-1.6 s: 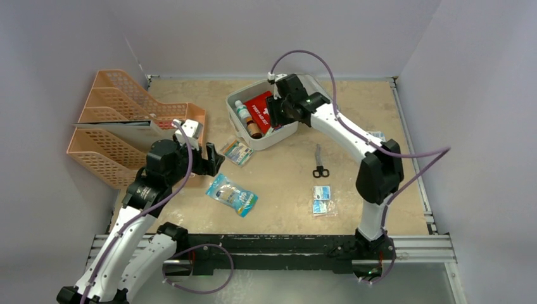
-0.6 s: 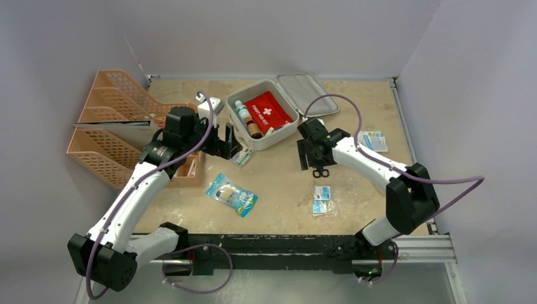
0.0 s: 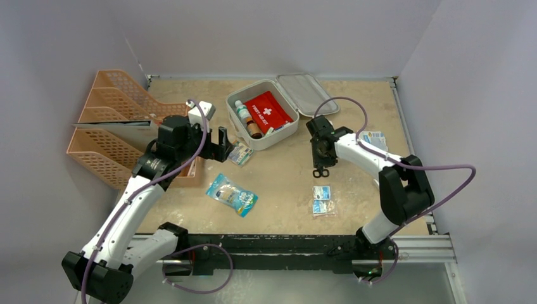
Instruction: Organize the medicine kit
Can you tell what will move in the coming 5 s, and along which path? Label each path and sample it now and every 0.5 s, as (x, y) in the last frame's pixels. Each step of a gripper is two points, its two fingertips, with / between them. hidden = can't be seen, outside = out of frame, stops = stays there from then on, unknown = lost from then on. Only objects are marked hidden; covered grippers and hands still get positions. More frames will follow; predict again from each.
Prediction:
clear bag of blue wipes: (324, 201) (324, 201) (324, 201) (324, 200) (325, 200) (321, 191) (307, 169) (294, 153) (289, 143) (289, 140) (289, 137)
robot's left gripper: (211, 138)/(234, 146) (209, 138)/(233, 146) (209, 138)/(233, 146) (209, 138)/(233, 146) (209, 138)/(233, 146) (210, 138)/(233, 146) (230, 144)/(248, 148) (254, 137)/(267, 139) (267, 138)/(276, 138) (277, 137)/(281, 137) (281, 135)/(281, 135)
robot's right gripper: (319, 166)/(325, 166) (320, 170)/(326, 170) (325, 178)/(334, 180) (322, 187)/(330, 189) (324, 187)/(327, 187) (325, 181)/(325, 181) (309, 156)/(309, 156) (294, 136)/(294, 136) (291, 126)/(291, 126) (291, 124)/(291, 124) (292, 126)/(294, 128)

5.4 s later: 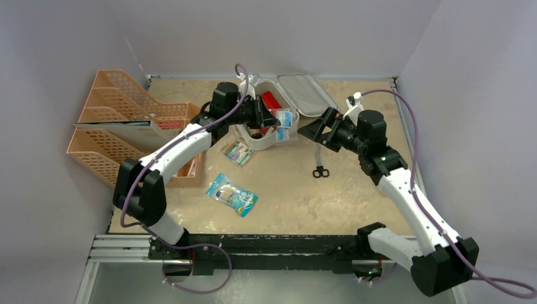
clear bag of blue wipes: (287, 125) (270, 105) stops
robot's left gripper: (279, 122)/(280, 122) (266, 103)/(267, 103) (268, 100)/(269, 99) (266, 103)/(267, 103) (265, 104)/(266, 103) (263, 101)/(264, 101) (262, 99)/(263, 99) (257, 101)/(265, 95) (248, 90)/(266, 85) (229, 136)/(248, 139) (216, 148)/(239, 154)
robot's right gripper: (299, 130)/(314, 137) (306, 140)/(323, 145) (306, 145)/(324, 148) (306, 145)/(324, 149) (306, 145)/(324, 149) (306, 145)/(324, 149) (306, 145)/(325, 148) (307, 147)/(325, 152) (314, 148)/(334, 157) (334, 137)/(357, 143) (351, 137)/(364, 136)

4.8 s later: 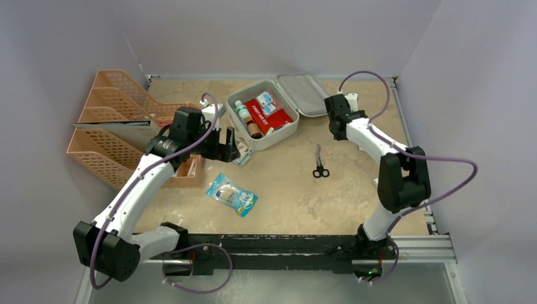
white gauze packet: (373, 141) (373, 141) (373, 141) hidden hidden hidden (297, 138) (293, 133) (289, 129) stops
robot's left gripper: (219, 150)/(240, 155) (215, 148)/(238, 154) (215, 148)/(237, 155) (211, 147)/(235, 153) (210, 146)/(233, 152) (211, 146)/(233, 151) (217, 134)/(236, 142) (241, 123)/(255, 134) (265, 122)/(272, 138) (282, 124)/(286, 144) (286, 131)/(286, 133)
robot's right gripper: (348, 136)/(362, 135) (354, 142)/(366, 140) (359, 143)/(367, 141) (363, 142)/(364, 142) (367, 138)/(367, 138) (354, 133)/(354, 133) (314, 145)/(314, 145) (301, 128)/(301, 128) stops

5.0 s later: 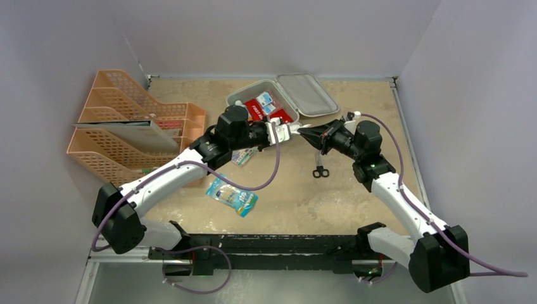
white gauze packet: (289, 129) (275, 120) (259, 92) (260, 98) (259, 99) (260, 102) stops
robot's left gripper: (285, 131)/(286, 133) (273, 125)/(275, 126) (261, 92)/(263, 92) (260, 99)/(262, 98) (256, 95)/(257, 94) (253, 101)/(259, 96) (248, 104)/(256, 99) (246, 105)/(253, 102) (242, 107)/(251, 103) (244, 105)/(250, 103) (247, 103)/(253, 101)
robot's right gripper: (299, 130)/(299, 130) (307, 121)/(312, 137) (315, 128)/(326, 141) (315, 134)/(330, 144) stops

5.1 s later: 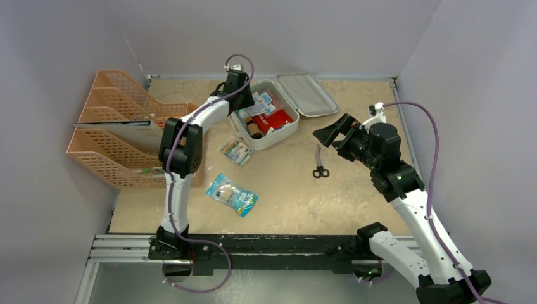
teal cotton swab bag: (232, 195) (232, 195) (232, 195) (232, 195) (232, 195) (232, 195) (232, 195) (238, 193) (255, 179) (273, 147) (273, 129)
robot's left gripper: (247, 103)/(253, 102) (250, 102)/(256, 101) (251, 89)/(262, 89) (223, 94)/(245, 100) (183, 121)/(212, 127) (167, 121)/(199, 125) (166, 121)/(198, 125) (165, 122)/(197, 125) (180, 123)/(210, 129) (202, 134)/(228, 143) (203, 143)/(228, 153)
robot's right gripper: (315, 132)/(332, 142) (315, 132)/(332, 142) (307, 138)/(324, 146) (275, 165)/(291, 166) (249, 180)/(259, 177) (237, 186)/(246, 183) (237, 194)/(245, 190) (243, 191)/(243, 191) (264, 181)/(264, 181) (282, 147)/(282, 147) (286, 110)/(286, 110)

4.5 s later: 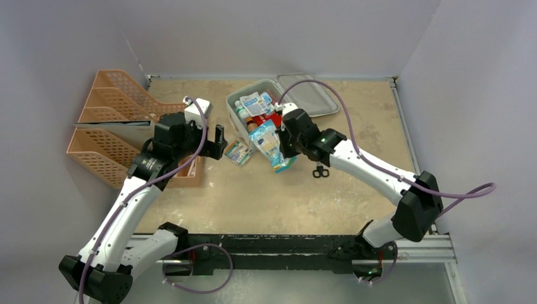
teal cotton swab bag: (273, 147) (273, 129) (273, 111) (274, 107) (276, 107) (277, 107) (275, 109) stops
robot's left gripper: (201, 133)/(227, 143) (203, 143)/(228, 153) (203, 143)/(227, 152) (202, 143)/(227, 152) (202, 143)/(227, 152) (202, 143)/(227, 152) (202, 143)/(227, 152) (202, 143)/(227, 152) (201, 143)/(226, 152) (211, 142)/(232, 149) (224, 135)/(235, 137)
robot's right gripper: (281, 149)/(281, 149) (287, 111)/(287, 111) (276, 104)/(276, 104) (280, 107)/(280, 107) (284, 106)/(284, 106) (283, 106)/(286, 104) (281, 105)/(283, 105) (279, 111)/(281, 110) (279, 95)/(284, 93) (285, 107)/(309, 102) (297, 118)/(321, 113)

